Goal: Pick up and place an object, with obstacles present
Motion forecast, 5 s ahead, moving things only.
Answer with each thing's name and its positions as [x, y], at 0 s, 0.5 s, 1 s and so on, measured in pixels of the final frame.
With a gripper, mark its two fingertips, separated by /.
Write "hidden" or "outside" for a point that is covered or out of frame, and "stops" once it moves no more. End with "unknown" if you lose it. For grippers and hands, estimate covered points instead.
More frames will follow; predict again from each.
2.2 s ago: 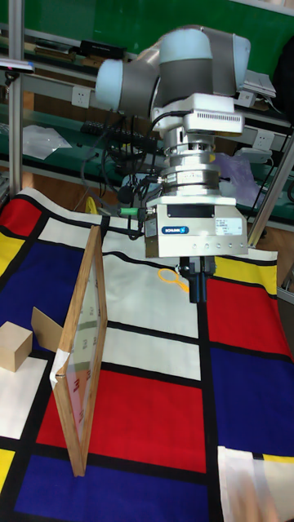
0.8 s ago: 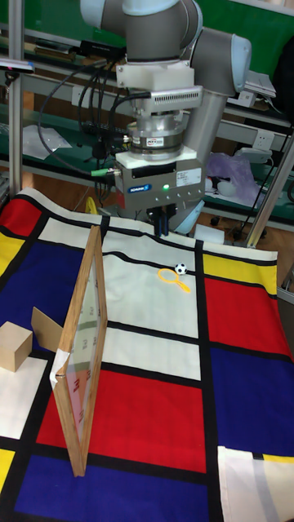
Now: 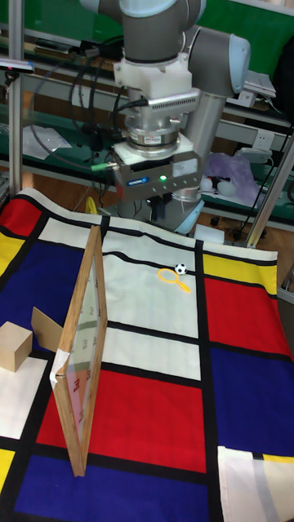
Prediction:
robot gripper: [155, 220]/[161, 218] [104, 206]/[110, 205] [67, 225]/[73, 223] [29, 243]/[36, 240] [14, 252]/[20, 250] [4, 259]/[9, 256] outside outside outside [0, 305]/[0, 300] [0, 310]/[0, 306]

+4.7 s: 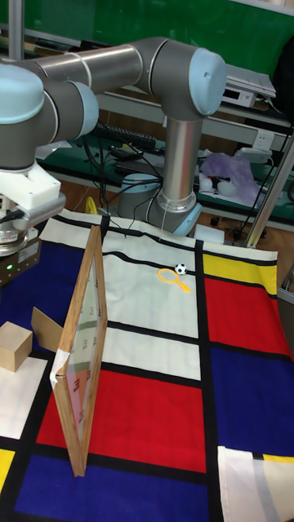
robot gripper: [0, 305]/[0, 300] [0, 314]/[0, 309] [0, 323]/[0, 319] [0, 332]/[0, 328] [0, 337]/[6, 323] [0, 341]/[11, 318] [0, 344]/[16, 315] [0, 344]/[16, 313] [0, 344]/[16, 312] [0, 346]/[15, 313] [0, 348]/[15, 314]

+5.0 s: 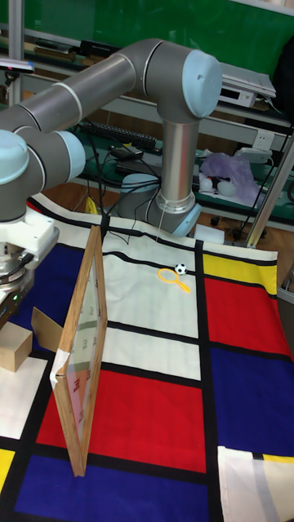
wooden cube: [11, 346] [11, 347] [11, 348] [11, 349] [11, 350] [11, 350] [11, 351] [11, 346] [10, 341] [9, 336] [10, 325]
robot gripper: [0, 348]/[15, 314] [0, 354]/[16, 320] [0, 361]/[17, 327] [0, 366]/[17, 332] [0, 368]/[18, 334] [0, 368]/[17, 336] [0, 368]/[17, 337] [0, 363]/[16, 332] [0, 359]/[16, 327] [0, 354]/[15, 322] [0, 343]/[15, 312]

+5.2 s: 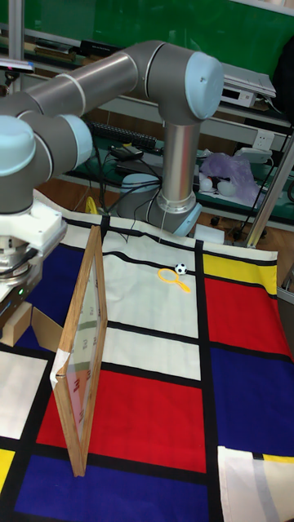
wooden cube: [10, 321] [11, 305] [13, 298] [15, 297] [18, 296] [22, 295] [26, 294] [31, 273] [36, 252] [40, 235] [56, 238]
robot gripper: [0, 338]/[16, 307] [0, 322]/[17, 292] [2, 316]/[19, 285] [4, 315]/[21, 283] [7, 314]/[23, 282] [12, 314]/[27, 281] [17, 313]/[30, 281] [22, 292]/[36, 259] [27, 271]/[42, 238] [30, 254]/[46, 221] [47, 256]/[63, 223]

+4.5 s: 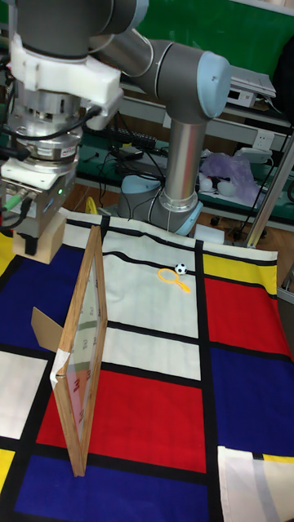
wooden cube: [40, 235] [56, 238] [72, 240] [88, 246] [103, 254] [119, 262] [134, 282] [149, 304] [161, 322] [158, 321] [155, 320]
robot gripper: [30, 254]/[46, 221] [47, 256]/[63, 223] [64, 259]/[79, 226] [79, 264]/[96, 231] [94, 272]/[112, 239] [109, 280]/[128, 247] [122, 298]/[146, 268] [135, 319]/[163, 292] [145, 336]/[177, 312] [141, 334]/[174, 311] [137, 332]/[171, 310]

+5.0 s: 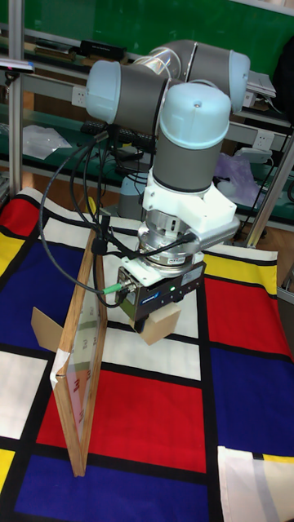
wooden cube: [155, 320] [155, 322] [156, 323] [161, 325] [163, 326] [164, 327] [187, 332] [210, 336] [203, 346] [189, 357] [181, 368]
robot gripper: [137, 332]/[171, 310] [138, 334]/[172, 312] [138, 336]/[172, 314] [143, 338]/[179, 317] [145, 339]/[181, 318] [145, 340]/[182, 320] [168, 342]/[205, 326] [191, 345]/[228, 332] [185, 354]/[221, 342] [171, 364]/[206, 353] [164, 371]/[199, 360]

